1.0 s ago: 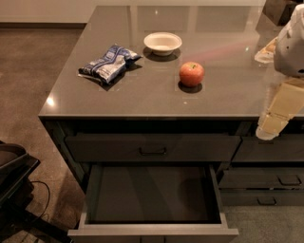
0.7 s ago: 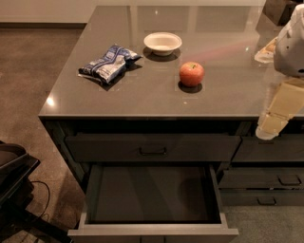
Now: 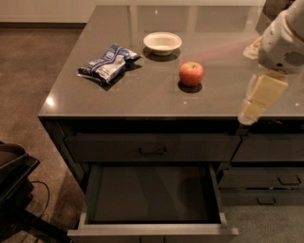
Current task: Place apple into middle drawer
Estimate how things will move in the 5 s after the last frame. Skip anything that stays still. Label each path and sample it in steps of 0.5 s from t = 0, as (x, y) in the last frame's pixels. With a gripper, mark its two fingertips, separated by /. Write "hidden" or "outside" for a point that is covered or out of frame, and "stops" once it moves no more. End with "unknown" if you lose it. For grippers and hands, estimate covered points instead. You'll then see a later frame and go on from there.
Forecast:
robot gripper: (245, 121)/(246, 54) (225, 108)/(235, 51) (221, 103)/(236, 51) (218, 98)/(236, 50) (204, 85)/(228, 45) (194, 84)/(219, 47) (195, 84)/(220, 49) (186, 88)/(208, 57) (182, 87)/(199, 62) (183, 83)/(191, 67) (183, 83)/(191, 67)

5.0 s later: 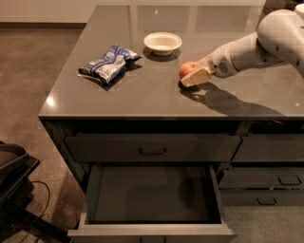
red apple: (191, 74) (197, 78) (215, 85) (225, 107) (224, 117) (210, 156) (201, 175) (195, 186) (188, 196) (180, 199) (173, 199)
robot gripper: (183, 83)/(191, 67) (188, 87)/(196, 71) (205, 95)/(212, 78) (212, 118)/(220, 99) (210, 128)/(219, 109) (197, 165)/(204, 149) (188, 183)/(195, 170) (183, 193)/(189, 180) (178, 203)/(183, 191) (170, 204)/(175, 194) (164, 204)/(169, 195)

